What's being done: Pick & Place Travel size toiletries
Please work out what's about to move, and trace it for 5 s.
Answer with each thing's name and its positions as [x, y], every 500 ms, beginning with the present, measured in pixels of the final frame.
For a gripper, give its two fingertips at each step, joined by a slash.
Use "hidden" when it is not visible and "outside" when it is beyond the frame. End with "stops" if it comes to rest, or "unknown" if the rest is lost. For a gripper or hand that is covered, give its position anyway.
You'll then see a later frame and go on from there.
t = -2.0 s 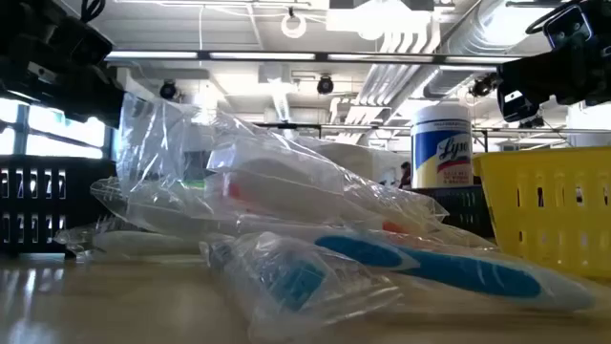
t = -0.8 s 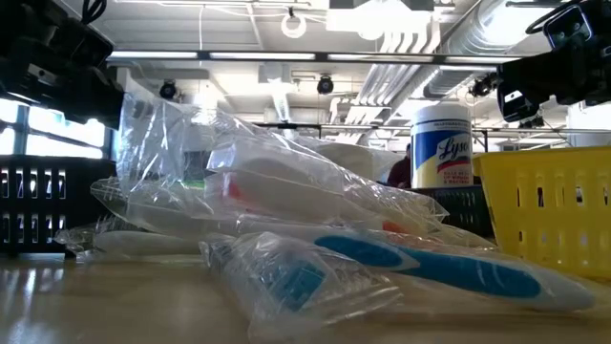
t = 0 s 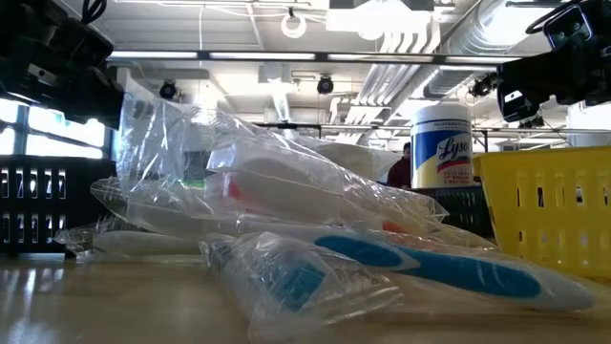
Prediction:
robot's right gripper: [501, 77]/[500, 78] [499, 76]/[497, 77] [498, 69]/[497, 69] [501, 66]/[499, 67] [500, 78]/[499, 79] [485, 103]/[484, 104] [485, 103]/[484, 103] [482, 98]/[481, 99] [464, 80]/[464, 80] [425, 83]/[425, 83] [403, 90]/[403, 90]

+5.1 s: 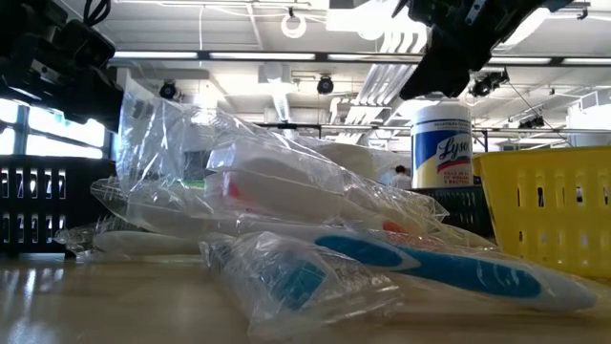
small green bottle: hidden hidden hidden hidden hidden hidden hidden hidden [389, 162] [416, 110] [447, 134]
robot's right gripper: [404, 98]/[404, 98] [374, 108]/[374, 108] [364, 133]/[362, 145] [358, 150]/[358, 159] [371, 210]/[374, 208] [388, 219]/[388, 218] [389, 219]/[389, 219] [387, 218]/[387, 218] [378, 168]/[378, 172] [411, 96]/[411, 104] [443, 123]/[445, 126]

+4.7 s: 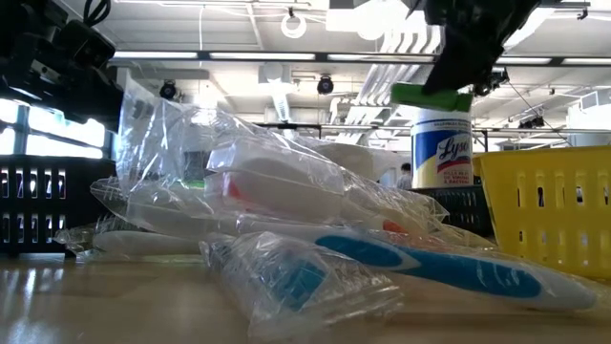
small green bottle: [432, 97] [457, 158] hidden hidden hidden hidden hidden hidden hidden hidden hidden
robot's right gripper: [428, 95]/[428, 101] [455, 159]/[459, 159] [456, 198]/[462, 197] [454, 215]/[459, 214] [448, 205]/[454, 205] [432, 133]/[438, 144] [406, 69]/[405, 86] [397, 40]/[395, 45] [402, 47]/[402, 47] [415, 61]/[415, 61] [403, 60]/[403, 60]

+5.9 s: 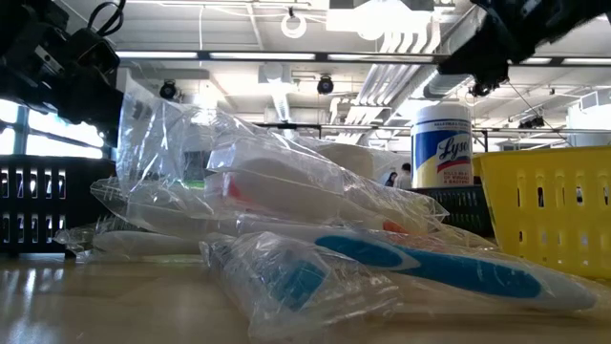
robot's left gripper: [149, 116]/[149, 116] [149, 115]/[149, 115] [155, 116]/[155, 116] [155, 116]/[155, 116] [160, 105]/[160, 105] [170, 134]/[170, 134] [201, 106]/[201, 106] [226, 126]/[226, 126] [216, 142]/[216, 142] [202, 153]/[214, 139] [203, 156]/[229, 125]
robot's right gripper: [442, 72]/[442, 72] [472, 40]/[472, 40] [483, 23]/[483, 23] [460, 56]/[460, 56] [455, 49]/[454, 49] stops

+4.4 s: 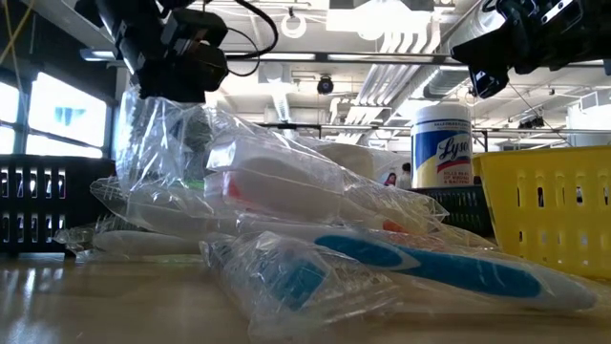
small green bottle: hidden hidden hidden hidden hidden hidden hidden hidden hidden [284, 116] [295, 108]
robot's left gripper: [204, 151]/[211, 142] [198, 159]/[223, 131] [220, 165]/[249, 133] [207, 224]/[242, 199] [209, 233]/[244, 210] [214, 237]/[247, 213] [218, 234]/[239, 219] [227, 224]/[246, 208] [236, 161]/[251, 151] [275, 133]/[287, 125] [295, 115]/[307, 108]

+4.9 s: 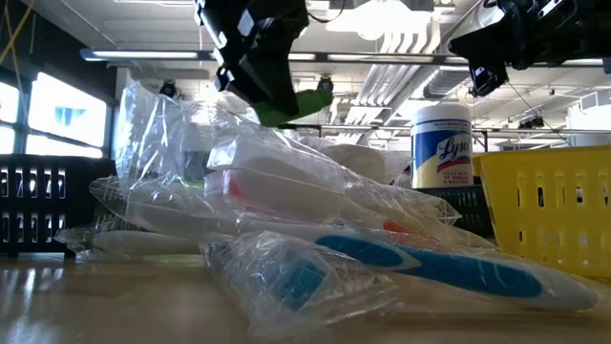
small green bottle: [291, 107] [313, 110] [311, 118] [306, 62] [306, 58] stops
robot's left gripper: [285, 122]/[296, 116] [315, 127]/[327, 119] [304, 142]/[317, 133] [314, 79]/[319, 63] [314, 75]/[318, 57] stops
robot's right gripper: [450, 46]/[450, 46] [448, 48]/[448, 48] [449, 47]/[449, 47] [441, 32]/[441, 32] [408, 38]/[408, 38] [382, 45]/[378, 64] [337, 42]/[334, 68] [310, 28]/[308, 58] [305, 32]/[305, 54] stops

